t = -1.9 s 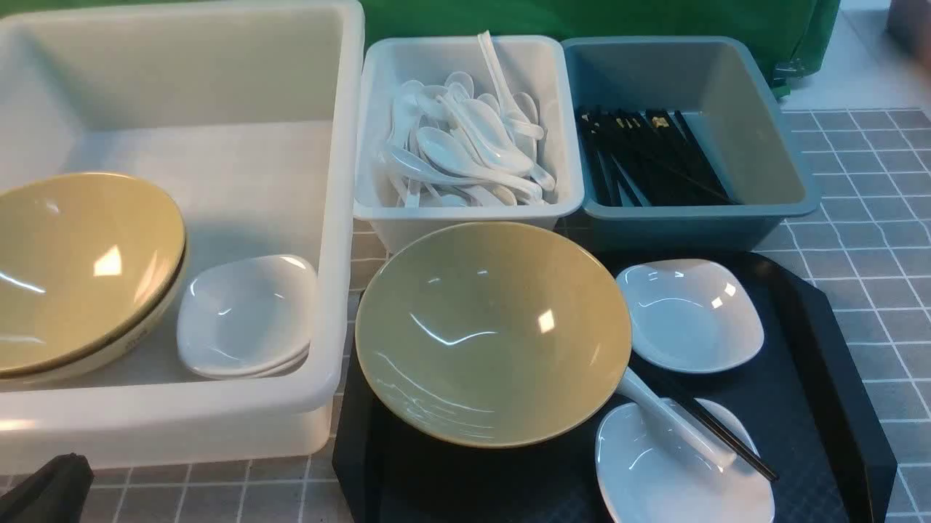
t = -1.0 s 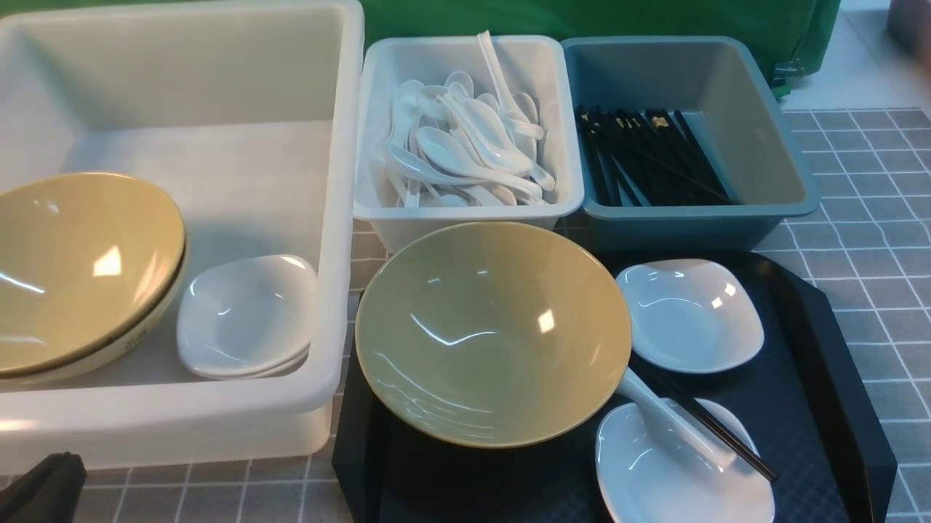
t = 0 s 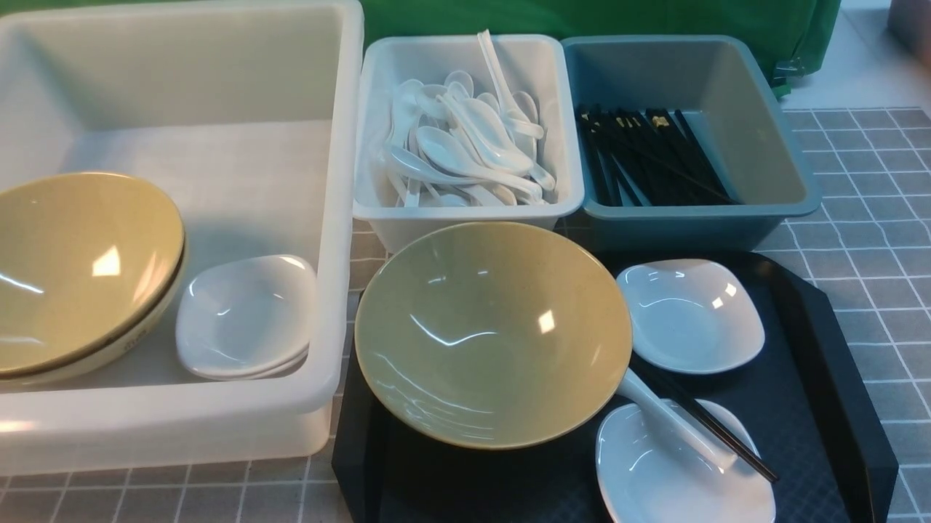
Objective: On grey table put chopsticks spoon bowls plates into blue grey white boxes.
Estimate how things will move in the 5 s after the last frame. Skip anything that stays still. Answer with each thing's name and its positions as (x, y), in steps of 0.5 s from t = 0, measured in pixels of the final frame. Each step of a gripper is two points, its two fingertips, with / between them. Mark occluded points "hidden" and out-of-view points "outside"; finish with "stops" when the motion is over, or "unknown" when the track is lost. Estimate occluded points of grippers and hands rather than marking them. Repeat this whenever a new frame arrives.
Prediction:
large tan bowl: (493, 334) (493, 334) (493, 334) (493, 334) (499, 339) (509, 347) (522, 352) (537, 323) (463, 128) (205, 180) (48, 229)
white soup spoon: (656, 404) (656, 404) (656, 404) (656, 404) (660, 406) (667, 409) (676, 414) (695, 424) stops
small white dish: (685, 468) (685, 468) (685, 468) (685, 468) (685, 468) (685, 468) (690, 469) (714, 472) (723, 468) stops
pair of black chopsticks: (666, 391) (666, 391) (666, 391) (666, 391) (666, 391) (666, 391) (671, 389) (691, 379) stops
robot's left gripper: outside outside (377, 206)/(377, 206) (541, 343)/(541, 343) (618, 401)/(619, 401) (471, 268)/(499, 290) (430, 281)/(474, 314) (469, 253)/(471, 254) (339, 42)/(341, 42) outside outside
robot's right gripper: outside outside outside outside outside outside (926, 436)/(930, 435) stops

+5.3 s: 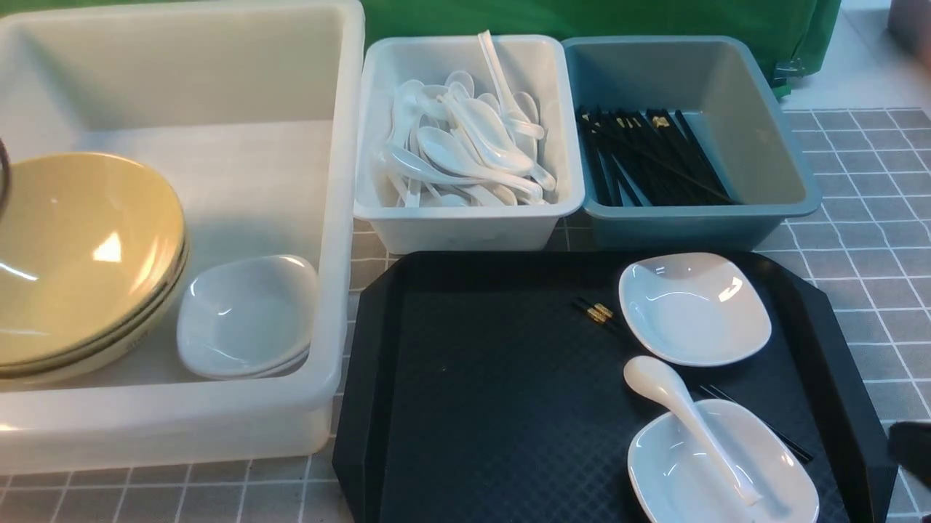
white soup spoon: (688, 426) (689, 428) (689, 430) (667, 259) (584, 99) (501, 117) (492, 161) stops
small white dish: (723, 468) (723, 468) (723, 468) (723, 468) (723, 468) (723, 468) (723, 468) (722, 467) (668, 426) (429, 271) (247, 312)
robot's left gripper: outside (32, 52)/(44, 53) (26, 376)/(26, 376) (48, 427)/(49, 427) (40, 413)/(40, 413) (40, 413)/(40, 413) (37, 407)/(38, 407) stops
robot's right gripper: (899, 446)/(906, 444) (750, 457)/(790, 435) (691, 451)/(716, 433) (669, 241)/(684, 229) (582, 123)/(597, 113) (547, 134)/(595, 107) (775, 391)/(838, 365) (767, 465)/(802, 457) (755, 456)/(770, 451) (445, 196)/(452, 193) (282, 237)/(308, 227)

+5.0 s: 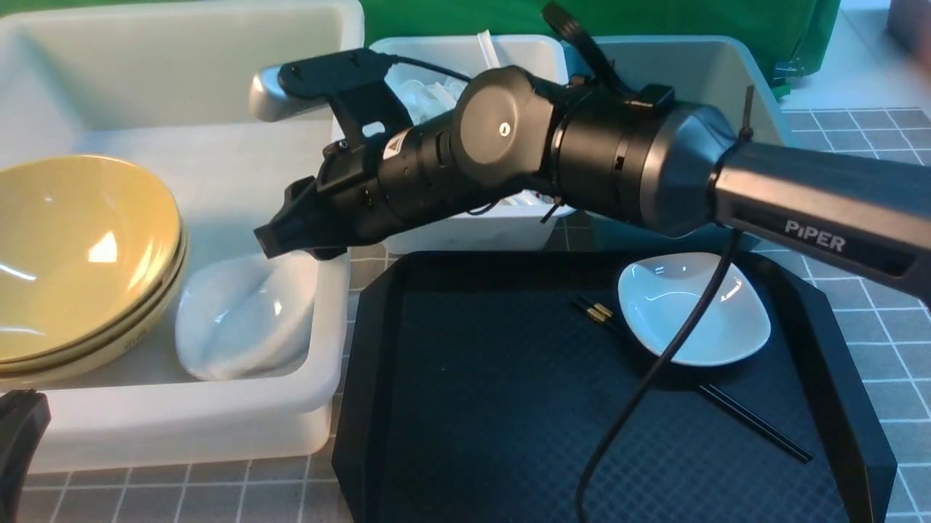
small white dish: (694, 308) (694, 308) (636, 258) (577, 207) (420, 214) (241, 283) (246, 305) stops
pair of black chopsticks: (691, 379) (691, 379) (686, 385) (681, 391) (678, 395) (678, 395) (678, 395) (676, 396) (671, 304) (657, 134) (650, 95)
robot's right gripper: (282, 237)/(308, 227) (643, 243)/(688, 223) (729, 307)/(775, 306) (732, 282)/(739, 281) (391, 143)/(398, 140) (265, 257)/(301, 233) (595, 289)/(635, 250) (634, 386)/(672, 361) (639, 343)/(650, 336) (640, 1)/outside outside

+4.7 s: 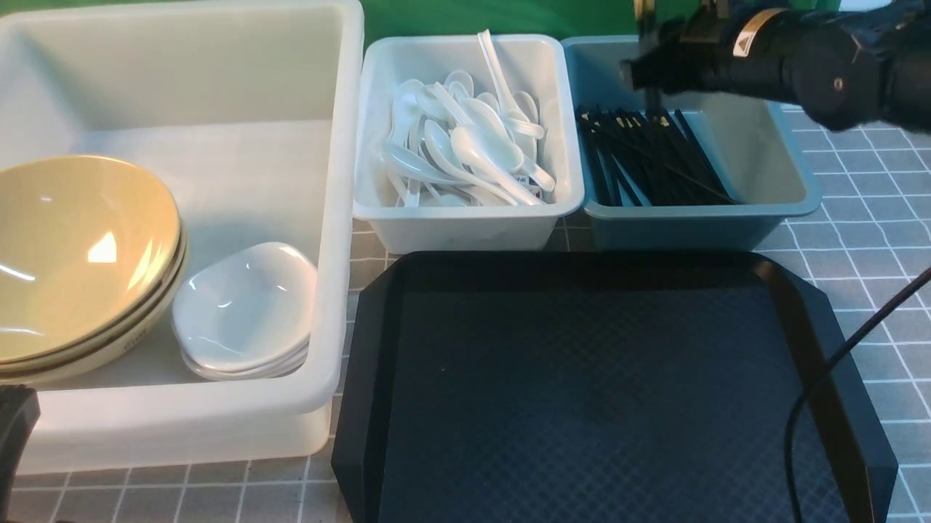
pair of black chopsticks: (650, 61) (649, 117) (649, 151) stops
robot's left gripper: (27, 400)/(27, 400) (26, 400)/(26, 400) (25, 400)/(26, 400) (25, 400)/(25, 400) (25, 400)/(25, 400) (25, 400)/(25, 400) (41, 447)/(41, 447) (43, 470)/(44, 470) stops
robot's right gripper: (643, 56)/(670, 49) outside outside outside outside stops

